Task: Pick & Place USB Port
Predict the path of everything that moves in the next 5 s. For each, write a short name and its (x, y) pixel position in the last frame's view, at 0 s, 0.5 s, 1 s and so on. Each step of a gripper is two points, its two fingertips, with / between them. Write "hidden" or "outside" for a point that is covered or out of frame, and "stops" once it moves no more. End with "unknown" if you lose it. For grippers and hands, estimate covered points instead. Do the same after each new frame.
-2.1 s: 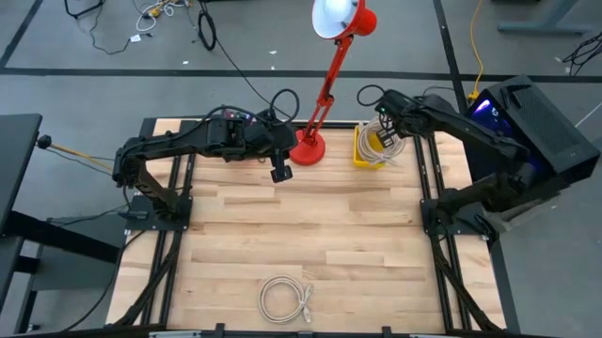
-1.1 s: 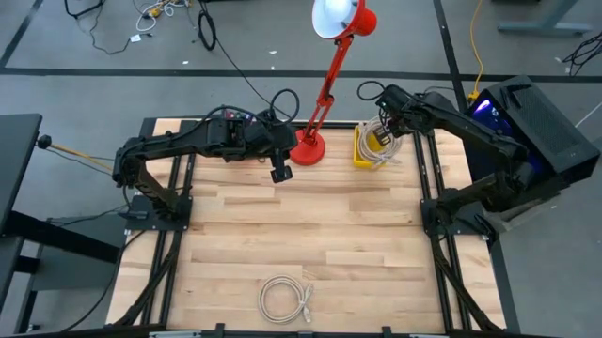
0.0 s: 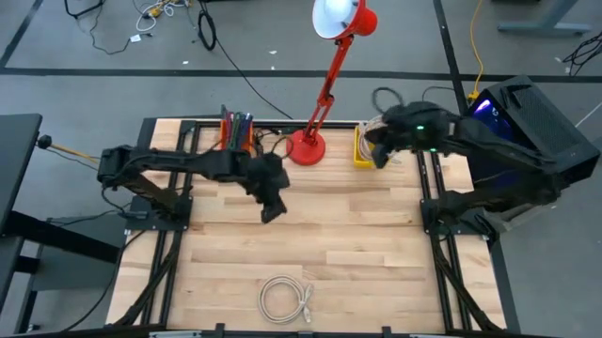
coiled white USB cable: (284, 300) (284, 300) (287, 303) (291, 307) (293, 288) (295, 229) (305, 165) (308, 145) (308, 144) (308, 143) (309, 140)
robot's left gripper: (286, 214)/(286, 216) (263, 256)/(264, 260) (260, 277)/(264, 284) (269, 289)/(273, 294) (268, 290)/(268, 292) (274, 221)/(275, 223) (280, 151)/(281, 153) (286, 136)/(287, 137) (289, 128)/(290, 130) (288, 122)/(289, 124) (292, 121)/(294, 123)
robot's right gripper: (363, 138)/(365, 135) (388, 137)/(389, 134) (387, 139)/(388, 136) (387, 139)/(388, 136) (387, 137)/(388, 134) (381, 146)/(383, 143) (352, 149)/(353, 146) (338, 146)/(338, 143) (324, 152)/(324, 149) (327, 151)/(327, 149) (329, 146)/(328, 144)

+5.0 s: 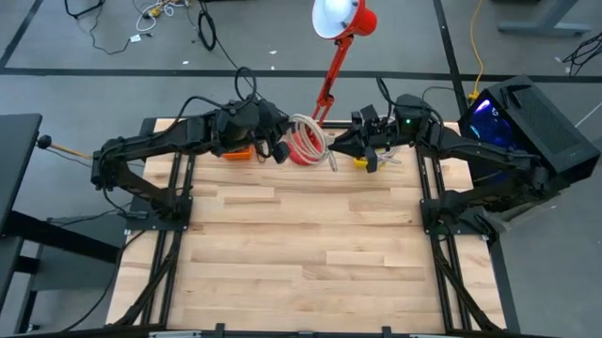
coiled white USB cable: (309, 140) (309, 136) (310, 133) (310, 134) (309, 134) (308, 132) (308, 129) (318, 123) (341, 119) (371, 116) (381, 118)
robot's right gripper: (329, 147)/(328, 144) (334, 146)/(333, 143) (332, 143)/(330, 137) (332, 143)/(331, 138) (333, 143)/(332, 138) (324, 141)/(323, 135) (320, 137)/(320, 135) (341, 125)/(341, 124) (352, 124)/(352, 123) (376, 117)/(377, 116) (393, 126)/(394, 126)

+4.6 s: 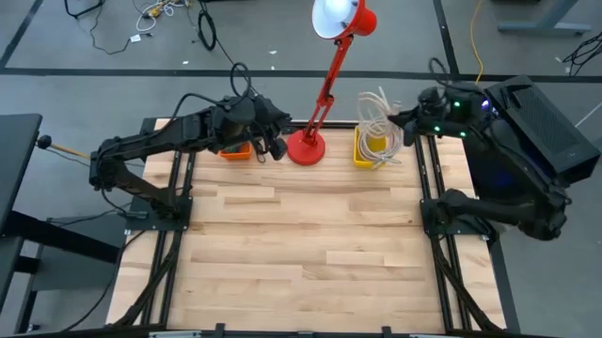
coiled white USB cable: (379, 115) (382, 119) (384, 123) (387, 127) (384, 131) (382, 135) (379, 139) stops
robot's right gripper: (387, 118)/(388, 117) (396, 123)/(397, 122) (399, 130)/(399, 130) (399, 133)/(399, 133) (397, 135)/(397, 135) (394, 139)/(394, 139) (390, 143)/(390, 143) (389, 145)/(390, 146) (390, 143)/(392, 144) (394, 138)/(396, 138) (399, 134)/(401, 135)

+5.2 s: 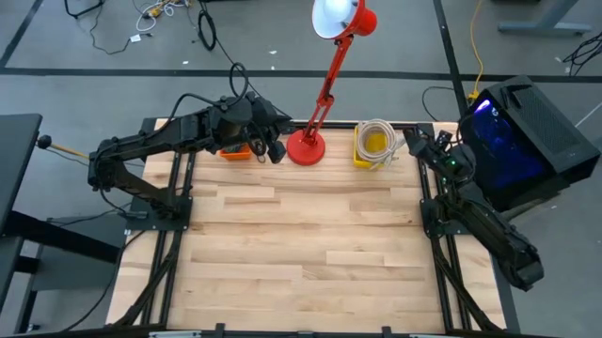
robot's left gripper: (291, 120)/(292, 123) (290, 121)/(291, 123) (281, 129)/(283, 132) (234, 122)/(236, 125) (230, 137)/(231, 140) (254, 160)/(254, 162) (263, 180)/(264, 182) (256, 188)/(257, 190) (254, 189)/(254, 189) (253, 195)/(254, 196) (243, 183)/(243, 184)
robot's right gripper: (403, 130)/(405, 131) (408, 121)/(410, 121) (456, 133)/(453, 128) (462, 137)/(458, 132) (381, 146)/(379, 144) (341, 181)/(340, 177) (340, 196)/(340, 193) (346, 198)/(346, 197) (353, 199)/(354, 198) (353, 215)/(353, 213) (367, 200)/(365, 198)

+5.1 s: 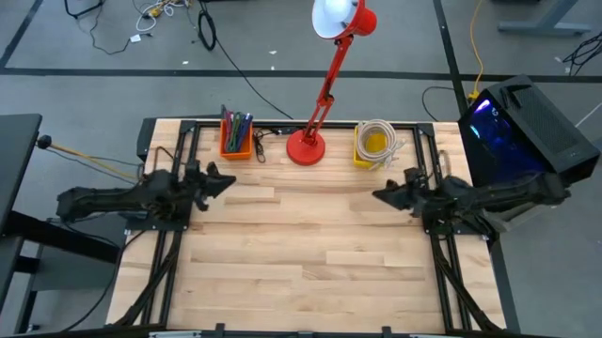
robot's left gripper: (238, 180)/(237, 181) (222, 172)/(221, 173) (222, 164)/(222, 165) stops
robot's right gripper: (374, 196)/(372, 194) (426, 175)/(421, 173) (431, 157)/(426, 155) stops

